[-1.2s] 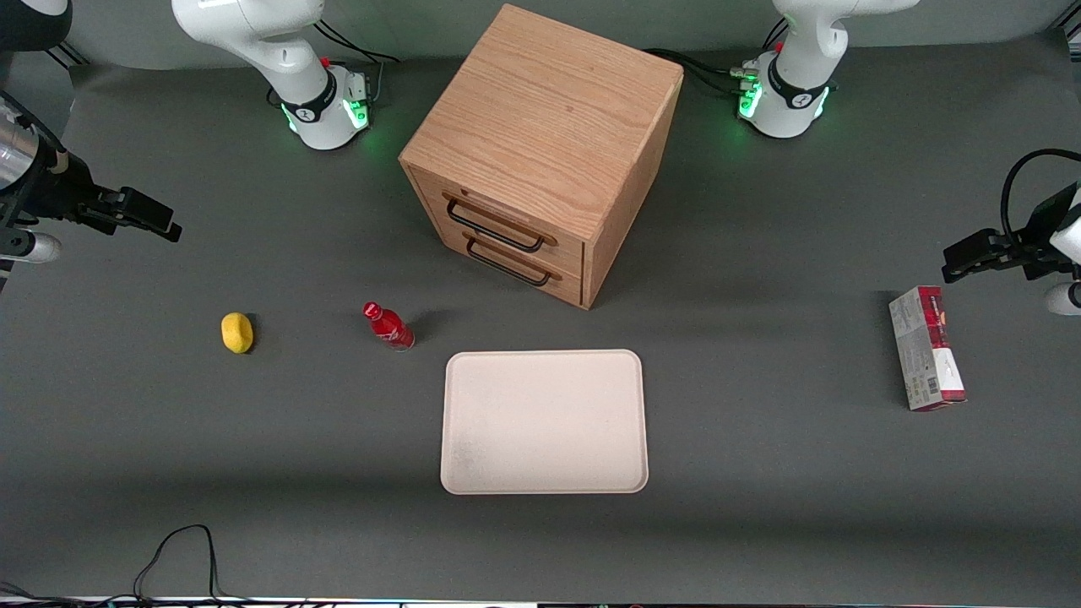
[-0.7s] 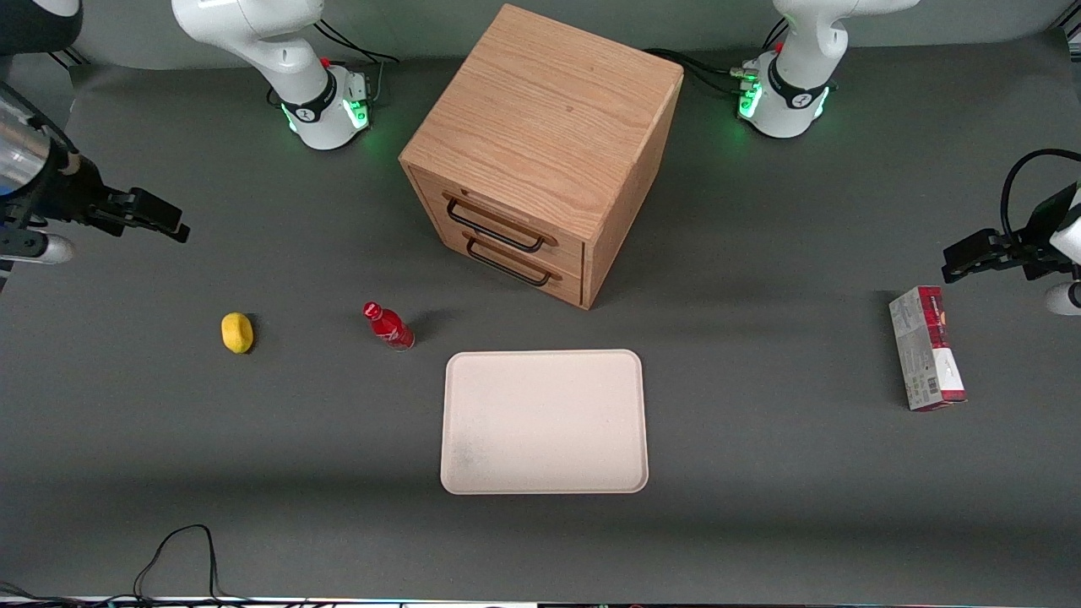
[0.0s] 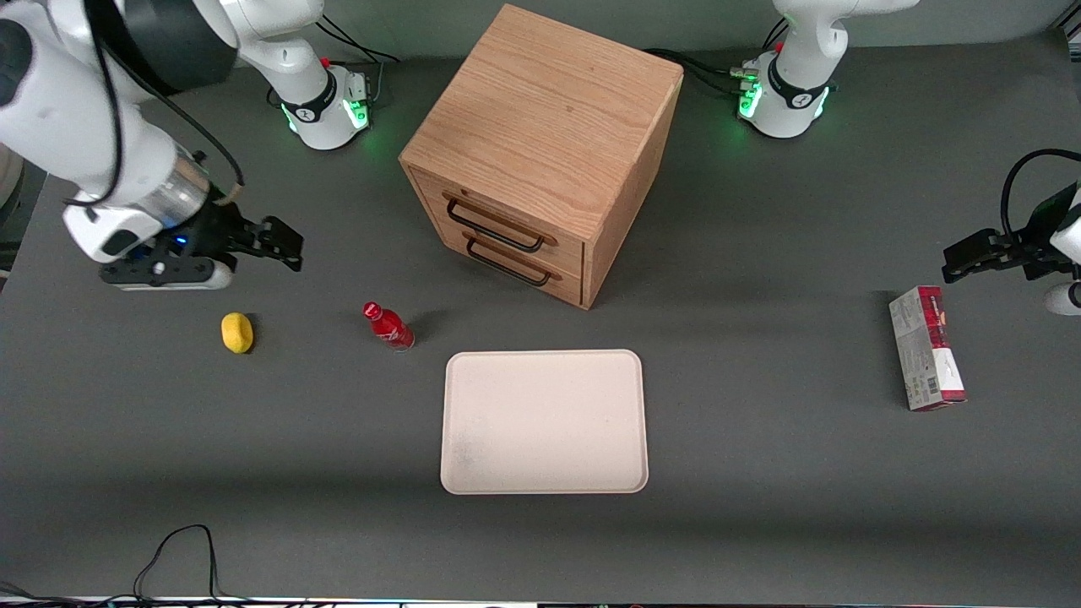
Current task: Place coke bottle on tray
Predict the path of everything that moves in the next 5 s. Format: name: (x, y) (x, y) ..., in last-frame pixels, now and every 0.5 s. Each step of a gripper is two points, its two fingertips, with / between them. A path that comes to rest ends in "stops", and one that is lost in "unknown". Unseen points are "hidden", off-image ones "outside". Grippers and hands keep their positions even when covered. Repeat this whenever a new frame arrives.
red coke bottle: (390, 326) (390, 326) (390, 326) (390, 326) (390, 326) (386, 330) (358, 353) (327, 386) (392, 443) (437, 455) (458, 460)
gripper: (238, 267)/(298, 266) (315, 295)/(368, 292) (338, 312)/(386, 310) (355, 324)/(400, 321) (364, 319)/(396, 317) (368, 320)/(386, 319) (332, 336)/(354, 335) (291, 372)/(316, 372) (365, 425)/(389, 424) (429, 446)/(452, 443) (438, 442)/(459, 439)

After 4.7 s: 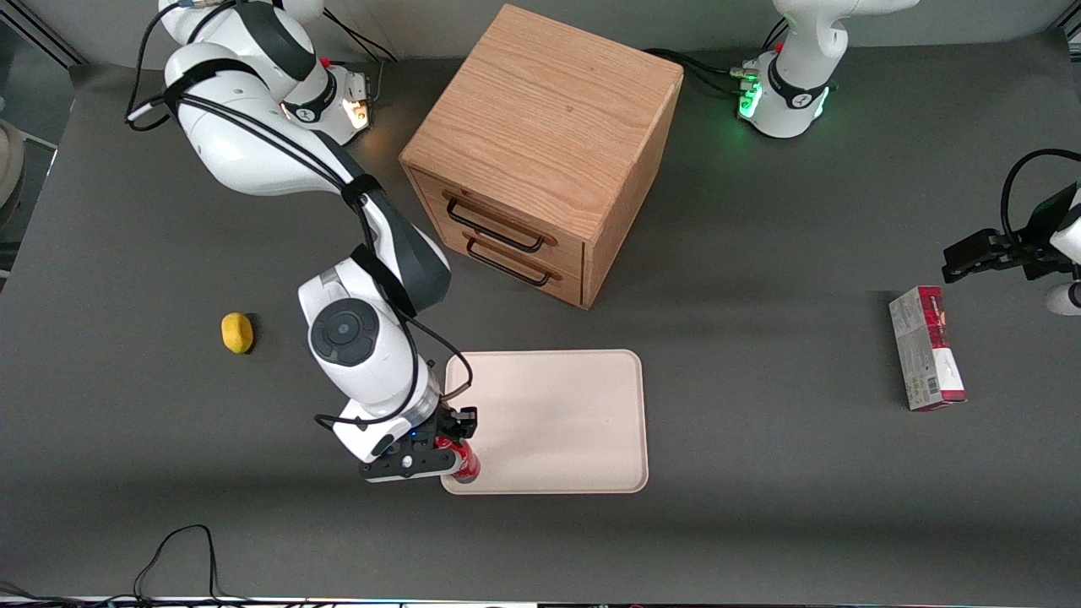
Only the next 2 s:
gripper: (438, 445)/(460, 442) (436, 447)/(457, 444) (438, 449)/(466, 447) (401, 446)/(456, 444) (276, 364)/(339, 363)

